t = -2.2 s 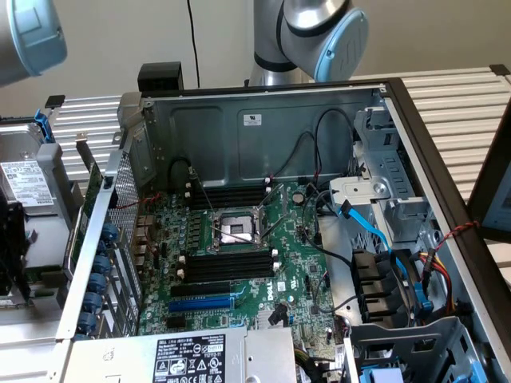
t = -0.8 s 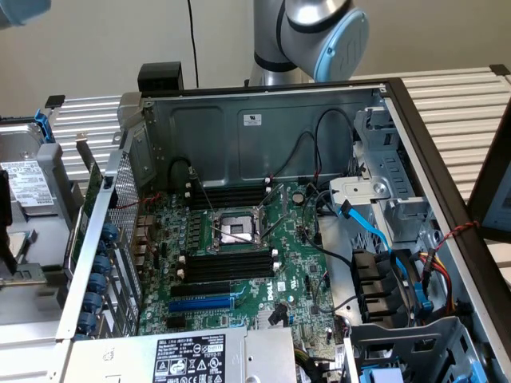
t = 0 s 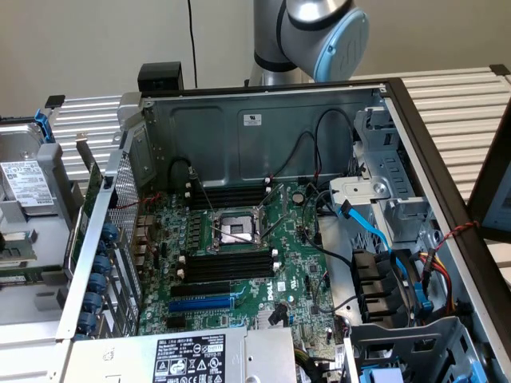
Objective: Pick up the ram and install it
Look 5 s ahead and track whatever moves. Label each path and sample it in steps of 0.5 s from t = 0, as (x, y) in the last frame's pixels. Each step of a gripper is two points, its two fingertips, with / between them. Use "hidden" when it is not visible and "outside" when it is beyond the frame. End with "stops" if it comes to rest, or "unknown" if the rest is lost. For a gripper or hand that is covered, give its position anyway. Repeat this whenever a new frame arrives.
green RAM stick: (8, 251) (7, 239) (7, 227) (6, 215) (6, 200) (6, 183) (6, 163) (7, 148) (8, 134) (9, 121) (19, 110)
black robot gripper: (1, 250)/(3, 245) outside outside outside outside outside outside outside outside (4, 117)/(6, 112) (19, 109)/(21, 104)

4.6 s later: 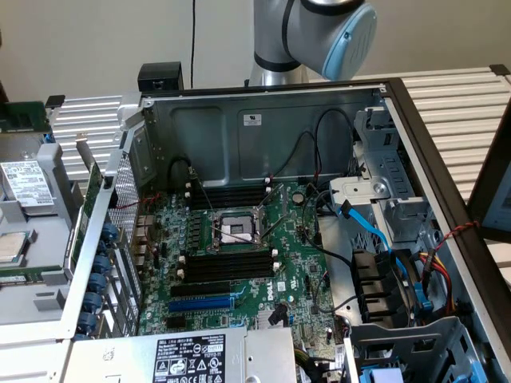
green RAM stick: (10, 118) (22, 107) (34, 97) (47, 86) (61, 77) (81, 73) (102, 70) (122, 67) (146, 63) (171, 58) (190, 52)
black robot gripper: (4, 117)/(6, 112) (22, 107)/(25, 102) (41, 97)/(43, 92) (59, 87)/(61, 82) (78, 78)/(80, 73) (99, 74)/(101, 70) (120, 71)/(122, 66) (142, 67)/(143, 62) (166, 63)/(167, 58) (191, 58)/(191, 54) (209, 53)/(209, 48)

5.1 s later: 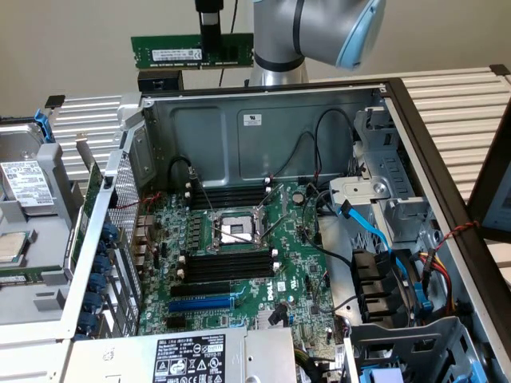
green RAM stick: (193, 51) (206, 49) (216, 56) (219, 64) (220, 71) (221, 80) (222, 89) (223, 98) (224, 107) (225, 116) (226, 124)
black robot gripper: (212, 52)/(212, 47) (224, 50)/(224, 45) (234, 55)/(234, 51) (237, 63)/(237, 58) (238, 70)/(238, 65) (238, 80)/(238, 75) (239, 89)/(239, 84) (239, 98)/(239, 93) (240, 107)/(240, 103) (240, 117)/(240, 112) (241, 125)/(241, 120)

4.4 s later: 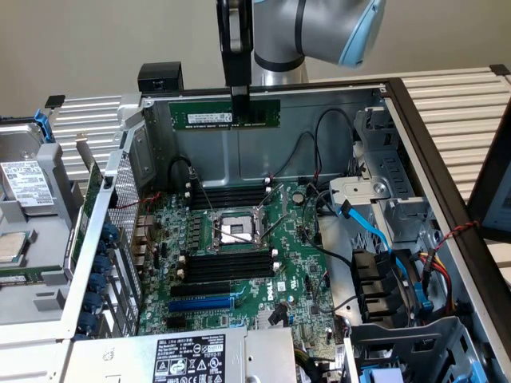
green RAM stick: (225, 114) (226, 122) (226, 131) (227, 139) (227, 147) (228, 154) (228, 160) (229, 176) (229, 193) (229, 207) (230, 213)
black robot gripper: (240, 115)/(240, 110) (241, 123)/(241, 118) (241, 131)/(241, 127) (242, 140)/(242, 135) (242, 148)/(242, 143) (243, 154)/(243, 150) (244, 160)/(244, 156) (244, 177)/(244, 172) (244, 193)/(244, 189) (244, 208)/(244, 203) (244, 213)/(244, 208)

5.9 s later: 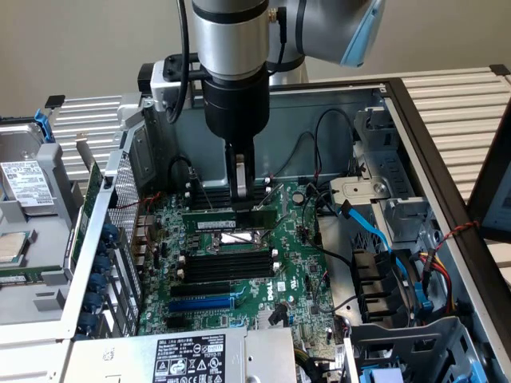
green RAM stick: (230, 221) (230, 225) (230, 228) (230, 233) (230, 235) (230, 237) (229, 240) (229, 243) stops
black robot gripper: (244, 221)/(244, 216) (244, 225)/(244, 220) (244, 228)/(244, 224) (244, 233)/(244, 228) (244, 235)/(244, 230) (244, 237)/(244, 232) (244, 240)/(244, 235) (244, 243)/(244, 239) stops

